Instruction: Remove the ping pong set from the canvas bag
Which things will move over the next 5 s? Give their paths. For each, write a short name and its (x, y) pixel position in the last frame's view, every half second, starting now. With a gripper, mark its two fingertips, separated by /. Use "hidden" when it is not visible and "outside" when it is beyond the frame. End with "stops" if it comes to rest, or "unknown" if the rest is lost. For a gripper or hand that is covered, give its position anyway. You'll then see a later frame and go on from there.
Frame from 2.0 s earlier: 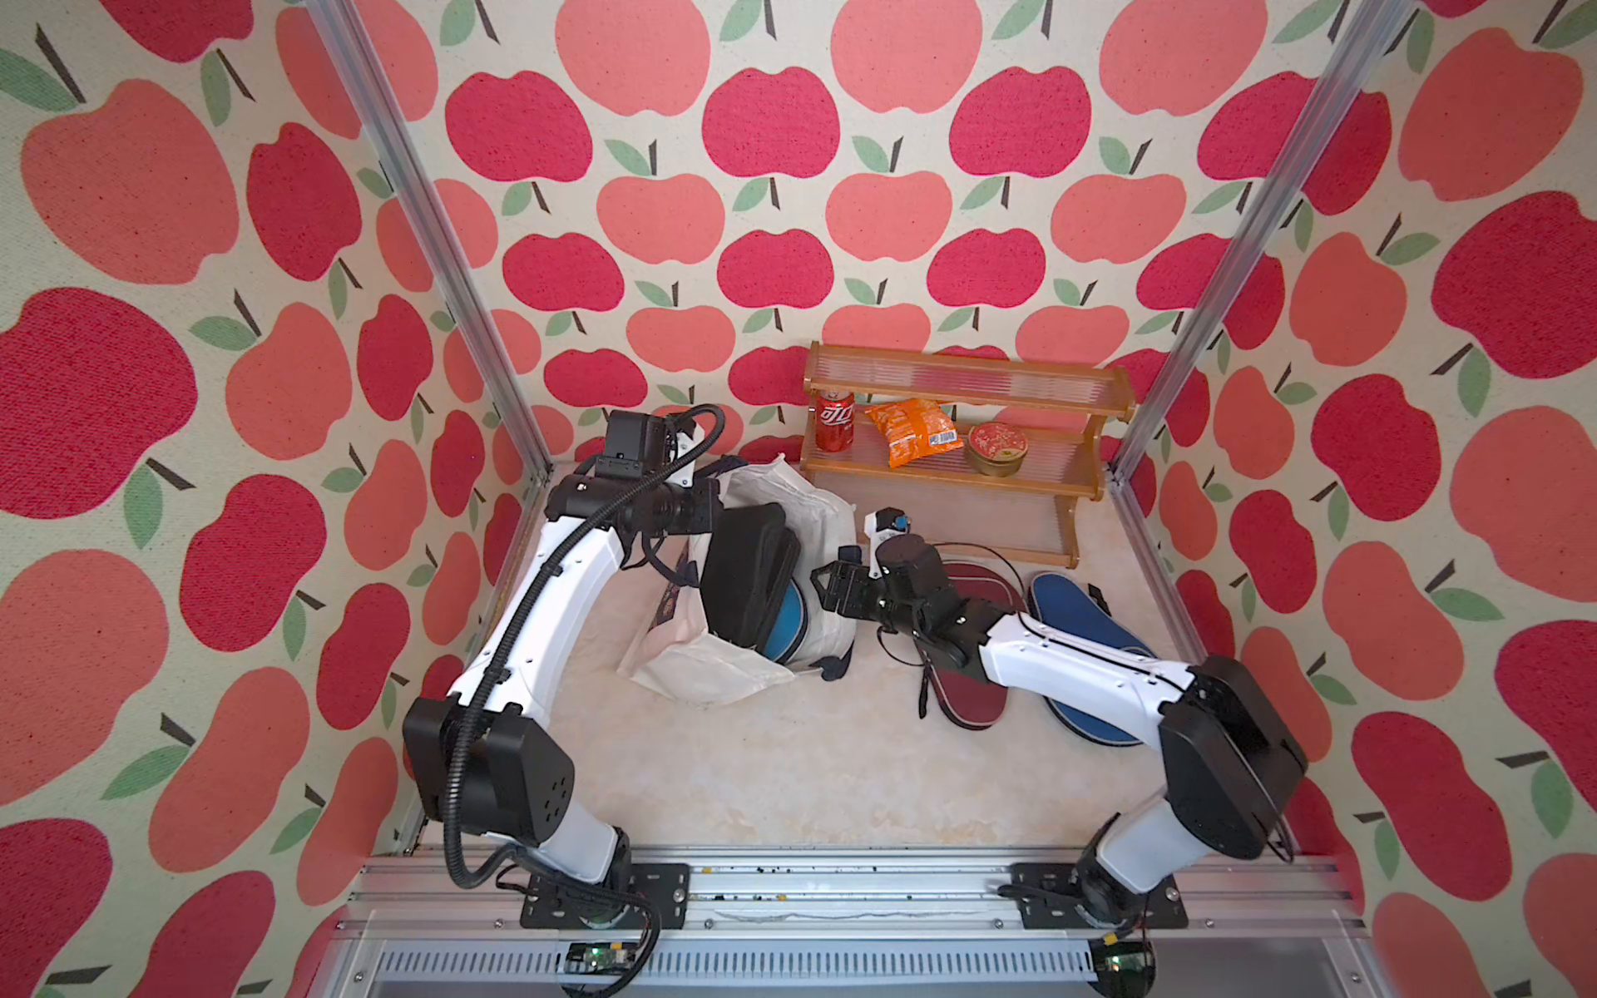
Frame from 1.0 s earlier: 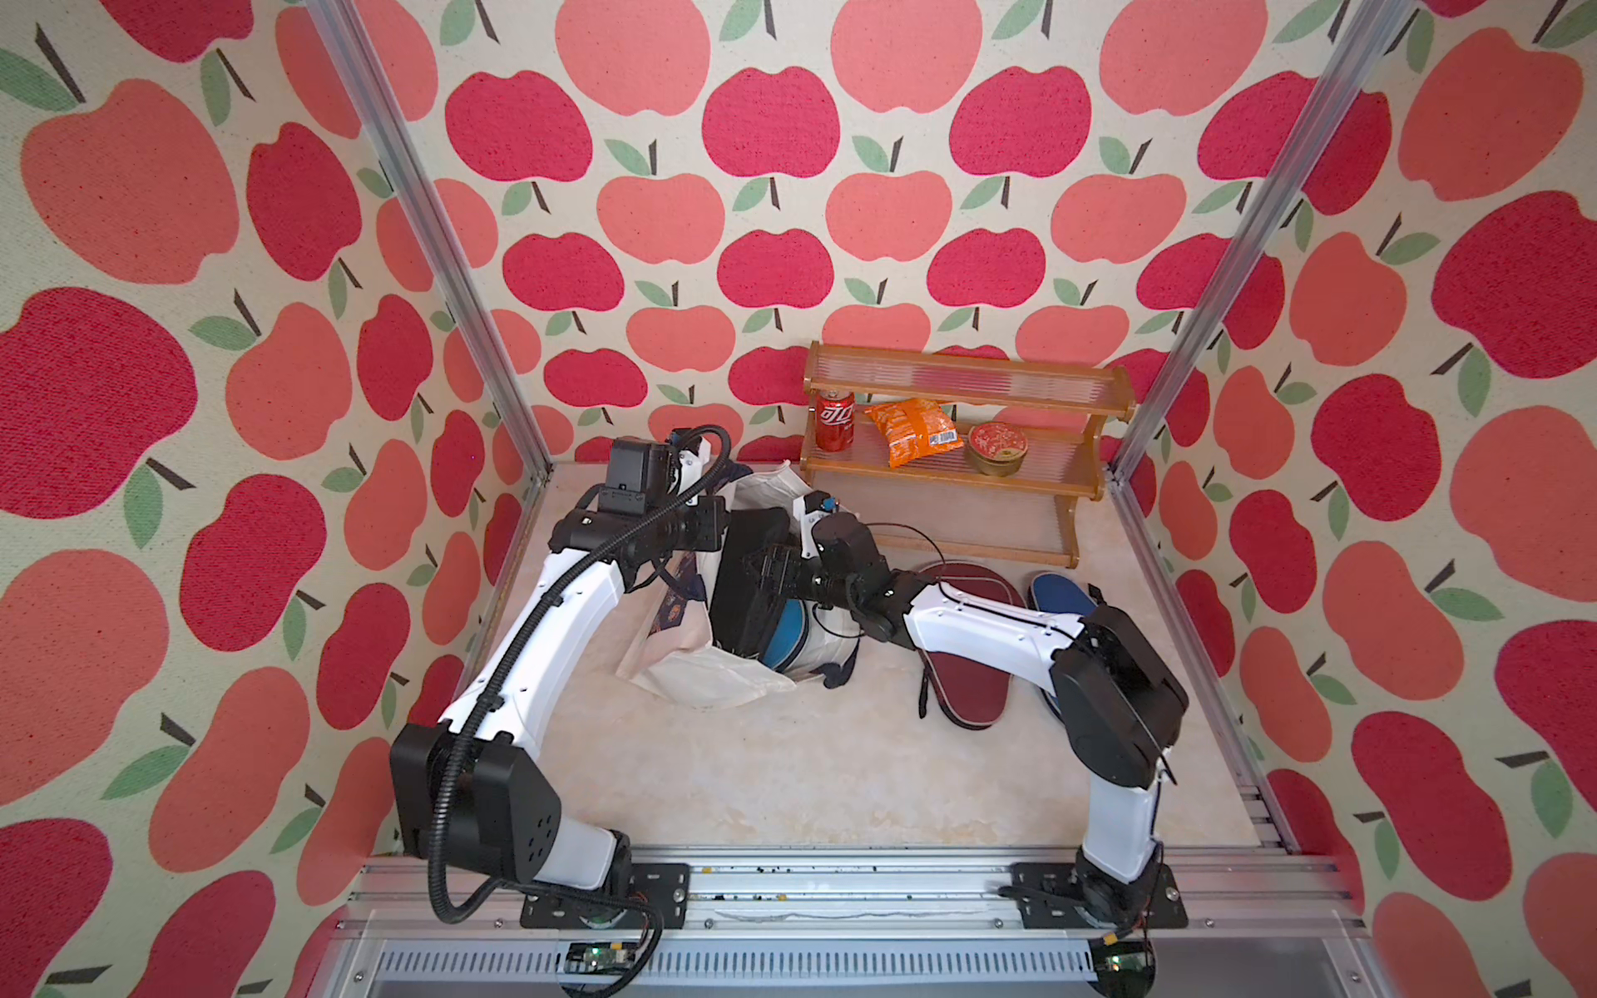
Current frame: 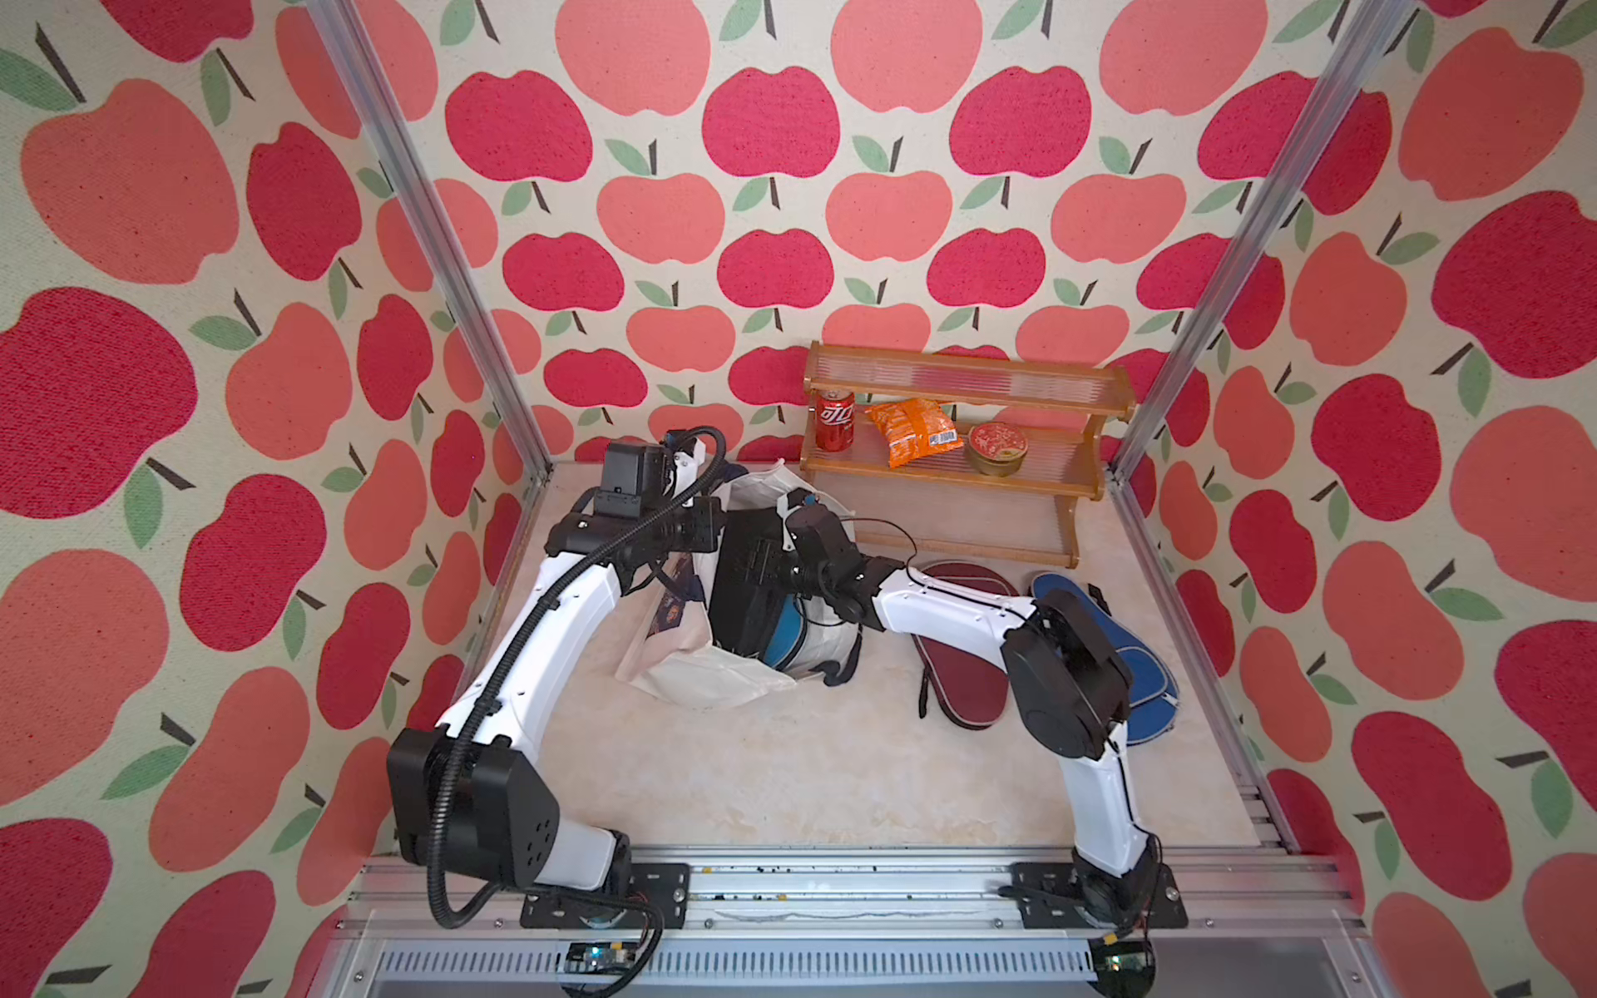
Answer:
white canvas bag: (744, 591) (740, 589) (724, 585) (712, 584) (706, 583) (705, 581) (704, 581) (703, 581) stops
black case with red paddle: (754, 584) (748, 577) (739, 559) (765, 521) (821, 488) (874, 504) (875, 568) (872, 621) (880, 644) (883, 651) (883, 657)
teal paddle cover: (766, 619) (764, 615) (756, 606) (749, 602) (743, 598) (737, 592) stops
robot's left gripper: (721, 518)/(721, 518) (715, 517)/(716, 517) (686, 512)/(687, 512) (659, 512)/(660, 512) (648, 514)/(649, 514) (632, 520)/(633, 520) stops
robot's right gripper: (734, 558)/(763, 565) (734, 554)/(738, 555) (744, 531)/(748, 532) (774, 501)/(777, 501) (841, 462)/(845, 462) (900, 482)/(904, 481) (861, 533)/(866, 531) (854, 590)/(858, 588) (854, 602)/(857, 600) (841, 606)/(867, 591) (827, 626)/(867, 605)

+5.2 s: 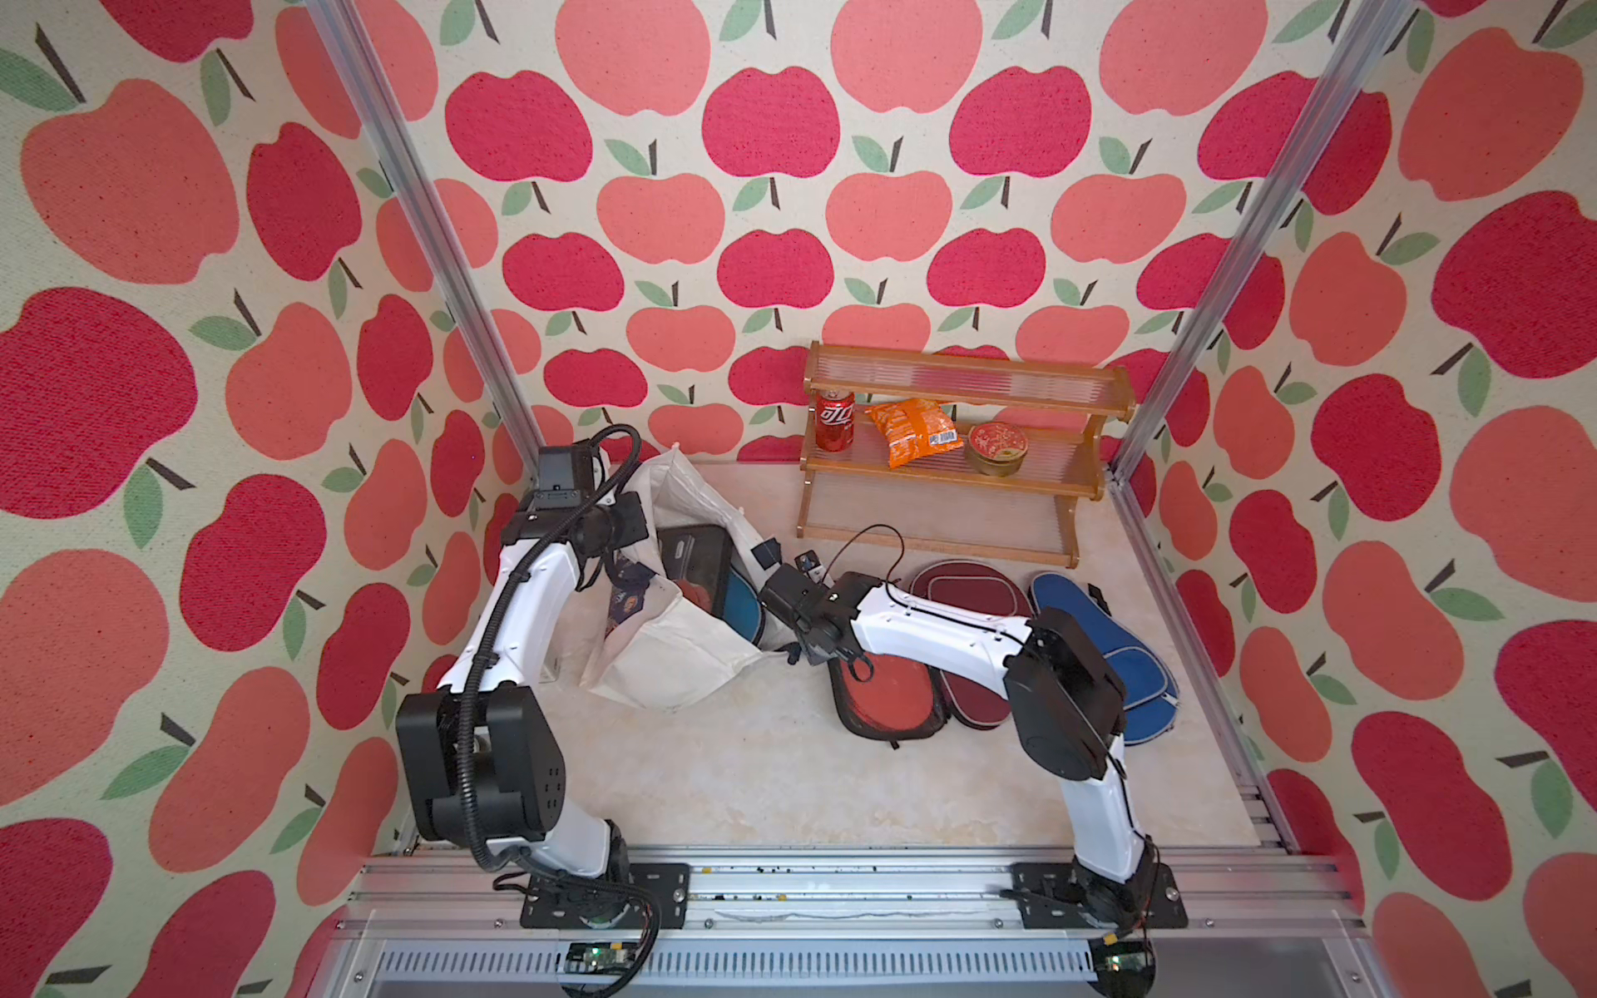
robot's left gripper: (633, 522)/(634, 521) (639, 521)/(640, 521) (642, 520)/(643, 519) (650, 520)/(651, 519) (658, 518)/(659, 517) (659, 511)/(660, 511) (663, 518)/(664, 518) (654, 525)/(655, 524) (596, 494)/(642, 484) (673, 486)/(724, 491) (701, 532)/(748, 540)
robot's right gripper: (823, 636)/(866, 617) (802, 585)/(857, 574) (785, 585)/(835, 576) (770, 600)/(809, 594) (766, 597)/(772, 596) (766, 588)/(767, 588) (778, 587)/(779, 587) (784, 582)/(785, 582) (785, 566)/(786, 566) stops

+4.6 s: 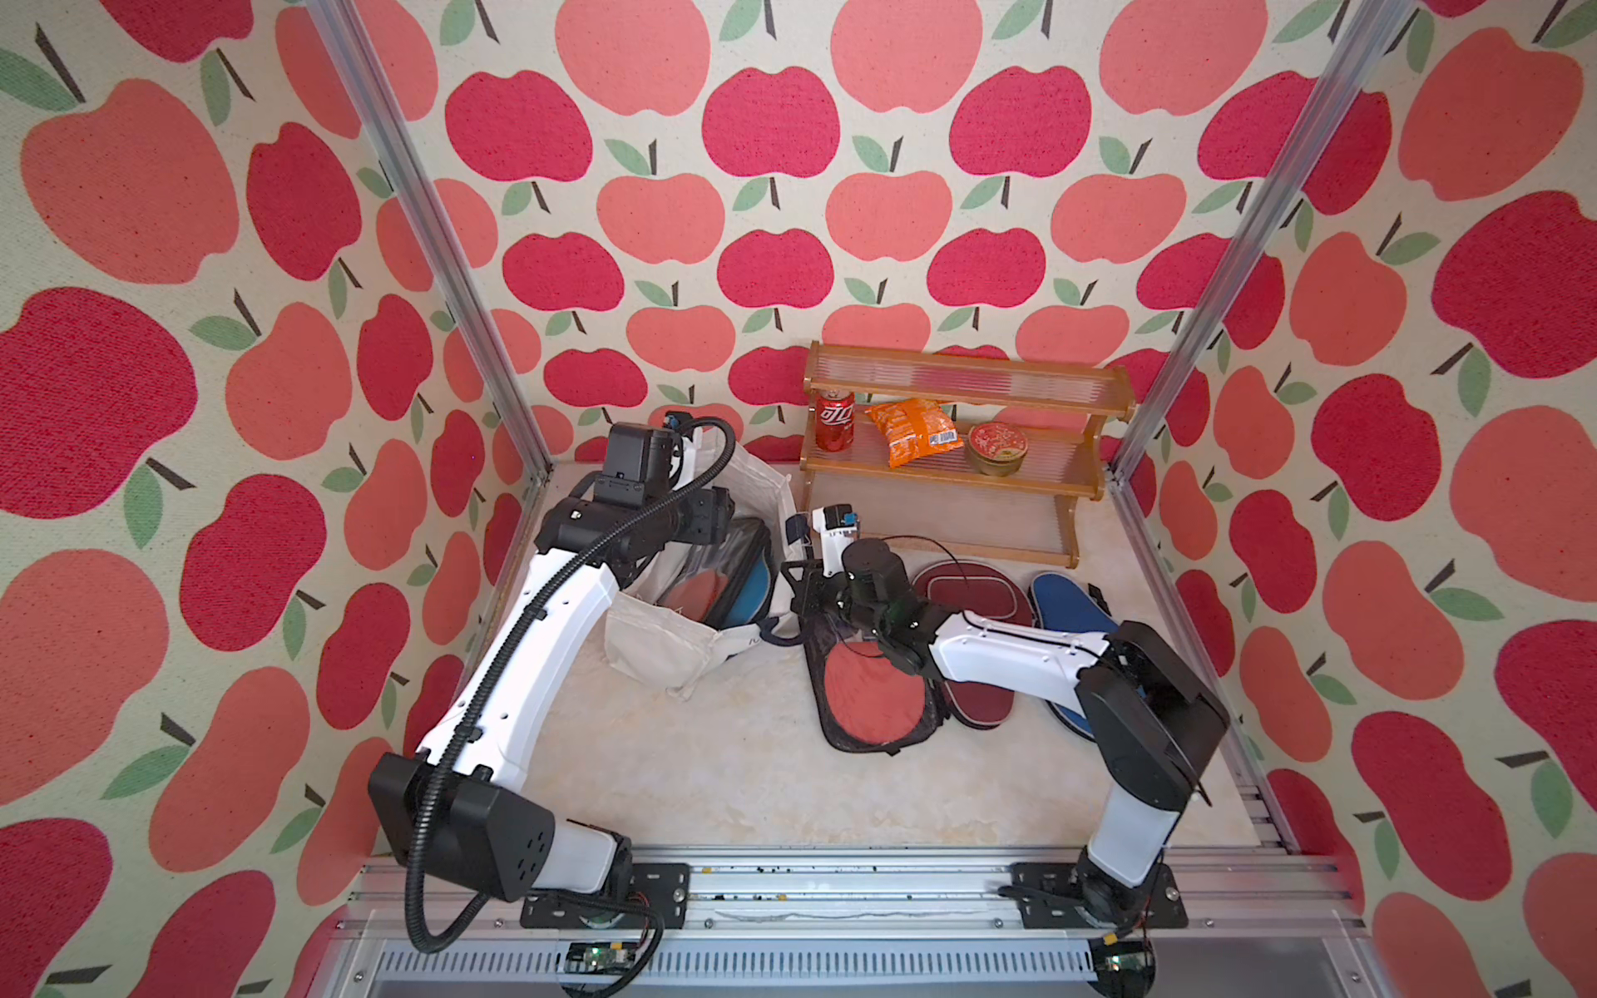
white canvas bag: (701, 561) (701, 561) (701, 561) (706, 559) (706, 559) (713, 559) (714, 558) (698, 552) (671, 531) (662, 491) (657, 484)
black case with red paddle: (706, 581) (706, 581) (711, 579) (714, 572) (714, 569) (716, 557) (713, 540) (691, 513) (659, 497) (647, 527) (652, 571)
teal paddle cover: (734, 591) (734, 591) (736, 589) (738, 586) (739, 586) (743, 586) (744, 585) (727, 577) (695, 555) (679, 524) hidden
robot's left gripper: (681, 502)/(730, 508) (706, 538)/(751, 545) (725, 535)/(766, 546) (740, 545)/(777, 560) (746, 550)/(766, 558) (747, 529)/(748, 529) (732, 501)/(733, 501) (707, 440)/(709, 441) (654, 431)/(656, 431) (645, 459)/(647, 459) (652, 505)/(654, 505)
robot's right gripper: (783, 566)/(784, 566) (781, 569)/(782, 569) (782, 568)/(783, 568) (780, 565)/(781, 565) (782, 566)/(782, 566) (787, 569)/(788, 569) (787, 570)/(788, 570) (768, 564)/(769, 564) (727, 538)/(728, 538) (707, 495)/(712, 496) (709, 463)/(731, 473)

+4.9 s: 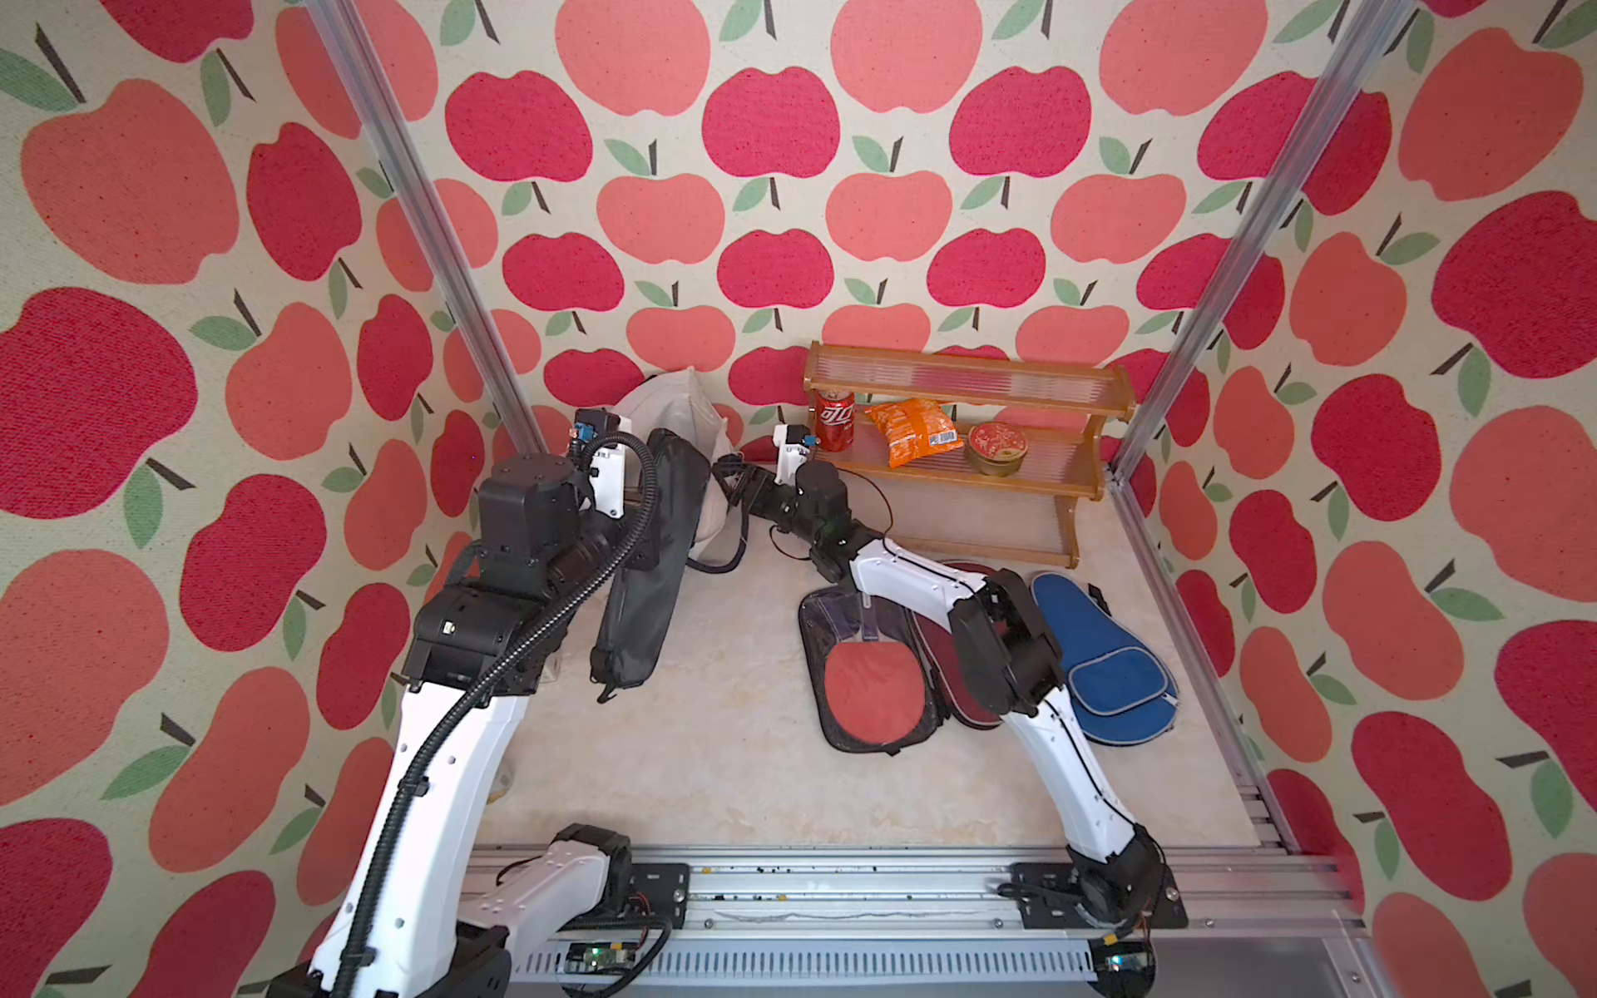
black case with red paddle: (649, 561) (660, 599) (672, 635) (682, 641) (692, 645) (694, 650) (688, 654) (708, 658) (728, 662) stops
robot's left gripper: (652, 493)/(653, 493) (668, 544)/(670, 544) (697, 580)/(698, 580) (728, 602)/(729, 603) (731, 602)/(733, 603) (726, 603)/(727, 604) (709, 606)/(710, 607) (723, 610)/(724, 610) (772, 612)/(773, 613) (770, 617)/(772, 618) (771, 627)/(793, 634)
robot's right gripper: (712, 467)/(735, 476) (714, 466)/(736, 478) (732, 474)/(756, 487) (795, 479)/(823, 487) (894, 458)/(929, 467) (950, 458)/(989, 468) (947, 468)/(989, 476) (947, 471)/(990, 479) (949, 476)/(993, 484) (958, 474)/(1002, 483) (961, 479)/(1006, 487)

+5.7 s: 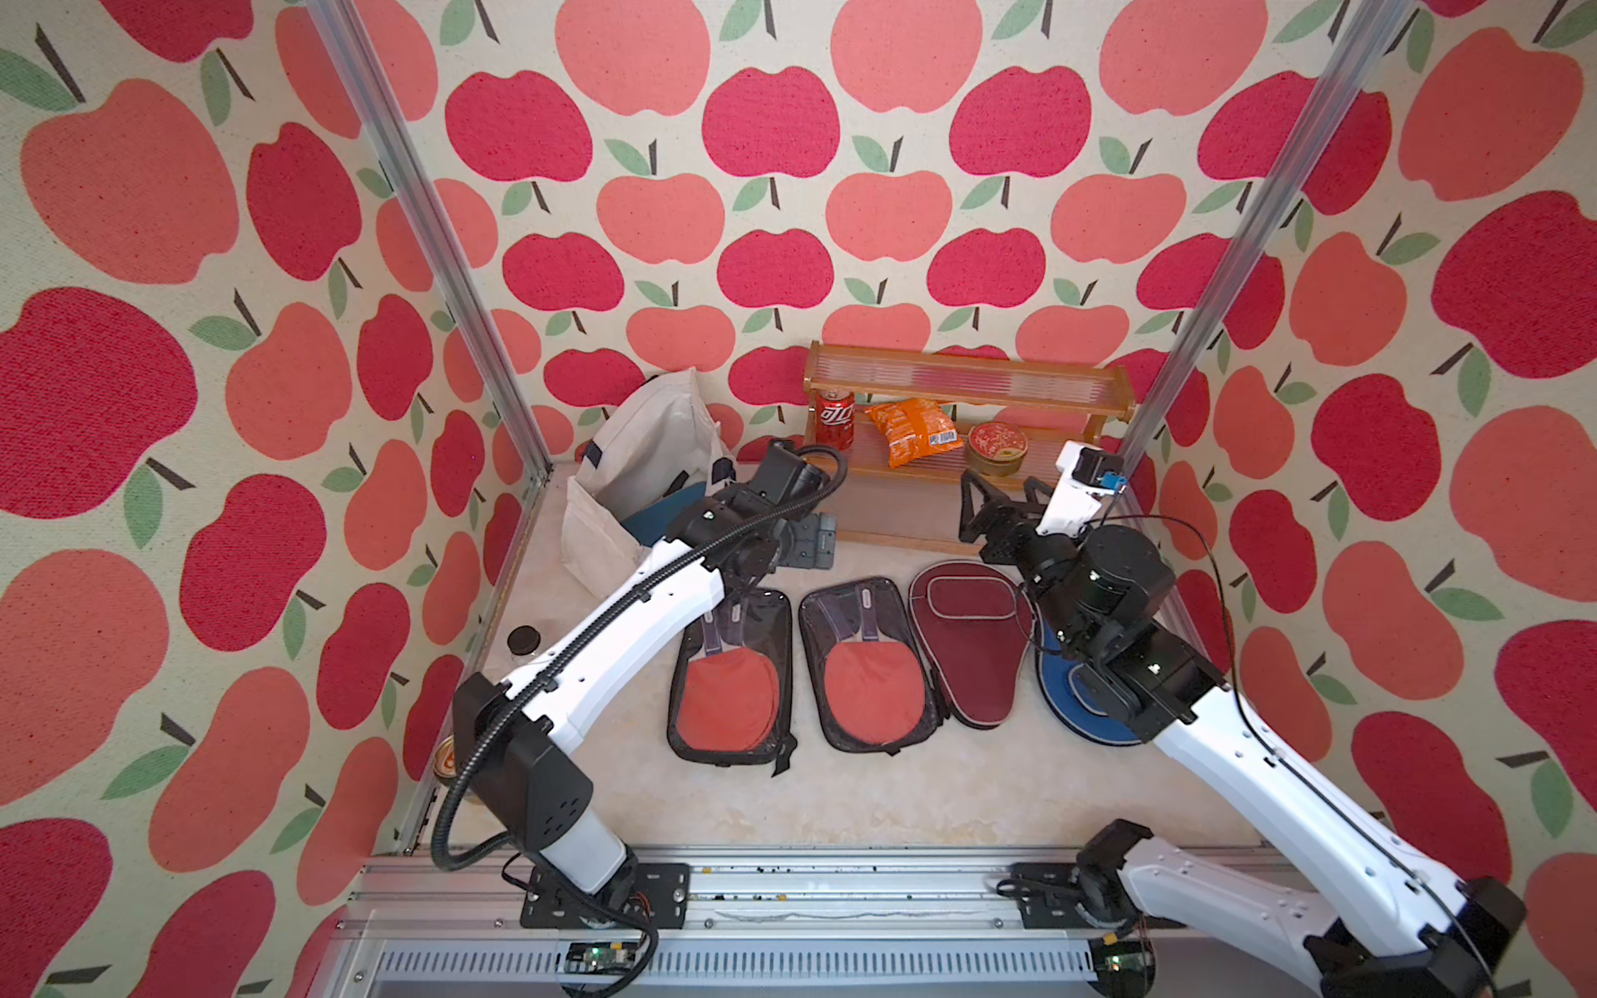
white canvas bag: (649, 487) (649, 487) (649, 487) (648, 487) (645, 486) (646, 485) (651, 489) (656, 497) (667, 506) (679, 516) (687, 517)
teal paddle cover: (666, 519) (666, 519) (666, 519) (666, 520) (662, 522) (661, 523) (662, 521) (656, 519) (674, 530) (691, 541) (699, 545)
robot's left gripper: (753, 530)/(821, 536) (586, 474)/(658, 459) (542, 453)/(607, 436) (551, 447)/(612, 435) (610, 450)/(612, 450) (611, 441)/(612, 441) (624, 416)/(625, 416) (627, 418)/(628, 418) (635, 450)/(637, 450) stops
robot's right gripper: (966, 474)/(1024, 481) (844, 498)/(901, 495) (722, 524)/(769, 528) (693, 513)/(729, 530) (688, 523)/(710, 538) (693, 520)/(708, 530) (724, 561)/(725, 561) (726, 561)/(727, 562) (705, 551)/(733, 564) (726, 533)/(765, 540) (743, 535)/(779, 538)

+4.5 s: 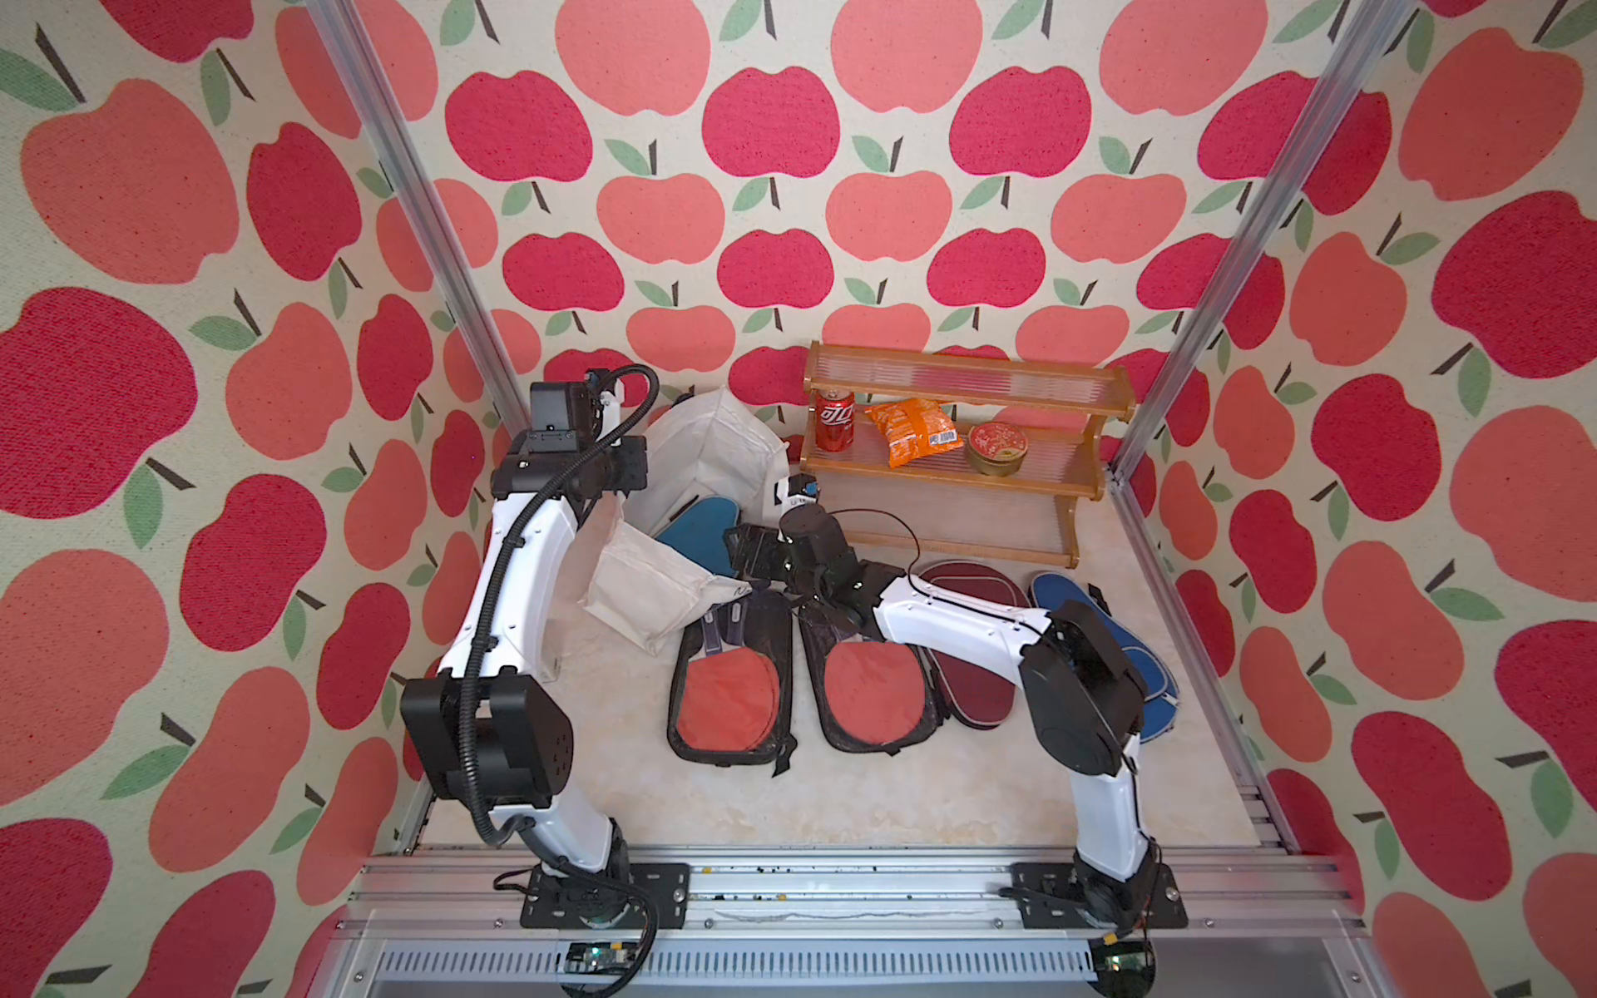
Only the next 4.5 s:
white canvas bag: (679, 516) (687, 517) (695, 523) (711, 543) (721, 553) (734, 559) (738, 557) (737, 553) (726, 548) (689, 542)
teal paddle cover: (691, 541) (699, 545) (702, 543) (714, 560) (718, 564) (726, 564) (729, 556) (721, 545) (706, 538) (685, 526)
robot's left gripper: (636, 456)/(637, 456) (641, 448)/(642, 448) (650, 435)/(651, 435) (670, 445)/(672, 445) (676, 455)/(677, 455) (692, 460)/(693, 460) (702, 461)/(704, 462) (699, 459)/(700, 459) (680, 465)/(681, 465) (622, 464)/(623, 463)
robot's right gripper: (726, 533)/(765, 540) (743, 535)/(779, 538) (725, 523)/(757, 529) (720, 549)/(752, 571) (734, 550)/(775, 578) (739, 555)/(782, 587) (725, 543)/(754, 573) (724, 535)/(728, 540) (719, 536)/(721, 539) (698, 518)/(701, 520)

